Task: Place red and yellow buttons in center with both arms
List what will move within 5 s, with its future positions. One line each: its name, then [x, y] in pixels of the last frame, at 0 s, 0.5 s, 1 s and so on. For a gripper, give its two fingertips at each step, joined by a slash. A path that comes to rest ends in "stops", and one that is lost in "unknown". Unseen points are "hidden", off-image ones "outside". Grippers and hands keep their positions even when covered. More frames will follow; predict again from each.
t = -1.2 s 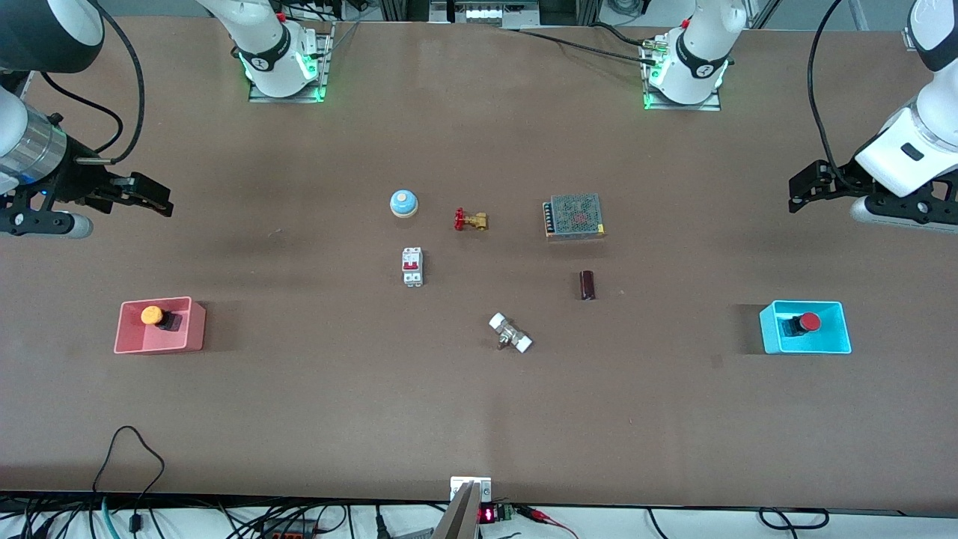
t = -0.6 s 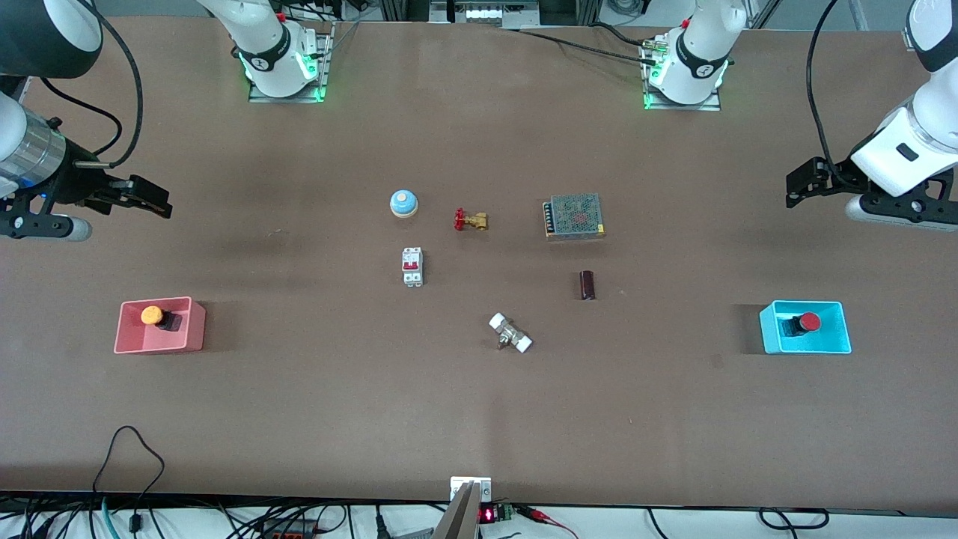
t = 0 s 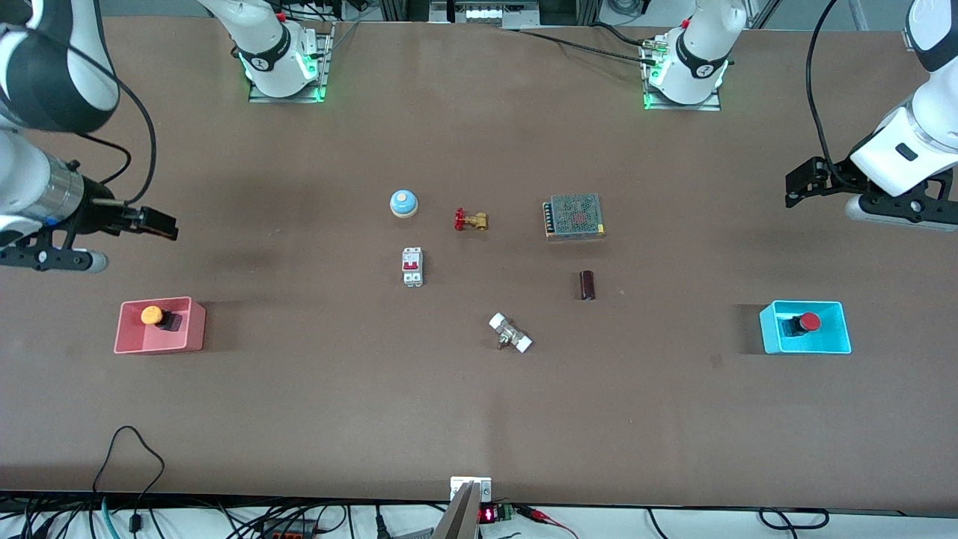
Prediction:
yellow push button: [159, 317] [159, 317] [159, 317] [159, 317] [159, 317] [159, 317] [159, 317] [159, 317] [157, 316] [145, 308] [213, 281]
red push button: [804, 323] [804, 323] [804, 323] [804, 323] [804, 323] [804, 323] [793, 320] [739, 305] [690, 292] [666, 289] [667, 286]
robot's left gripper: [788, 203]/[847, 211] [773, 216]/[827, 224] [802, 288]/[852, 293] [802, 324]/[847, 328] [788, 329]/[830, 331] [781, 328]/[811, 329] [795, 333]/[811, 334] [778, 312]/[795, 315] [677, 296]/[692, 299] [660, 292]/[675, 296] [656, 291]/[686, 298]
robot's right gripper: [120, 231]/[173, 235] [103, 275]/[154, 276] [103, 310]/[152, 306] [111, 322]/[158, 315] [126, 326]/[171, 318] [131, 326]/[174, 317] [138, 326]/[174, 318] [147, 325]/[170, 320] [151, 325]/[169, 321] [138, 314]/[156, 310] [216, 281]/[235, 279]

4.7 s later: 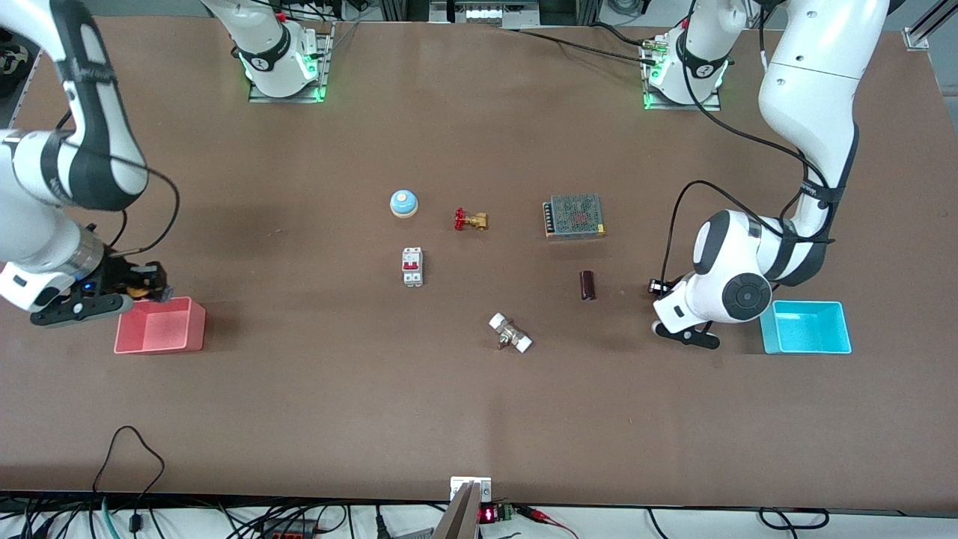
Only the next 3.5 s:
yellow push button: [150, 289] [260, 275] [300, 274] [309, 275] stops
robot's left gripper: [658, 291]/[673, 295] [664, 292]/[704, 302] [746, 314]/[800, 321] [797, 287]/[863, 295] [795, 258]/[855, 259] [794, 240]/[855, 239] [790, 239]/[851, 239] [789, 234]/[850, 236]
robot's right gripper: [143, 296]/[162, 292] [257, 280]/[275, 278] [293, 283]/[308, 280] [300, 282]/[317, 279] [291, 282]/[325, 276] [270, 290]/[312, 284] [163, 251]/[214, 253] [83, 199]/[140, 204]

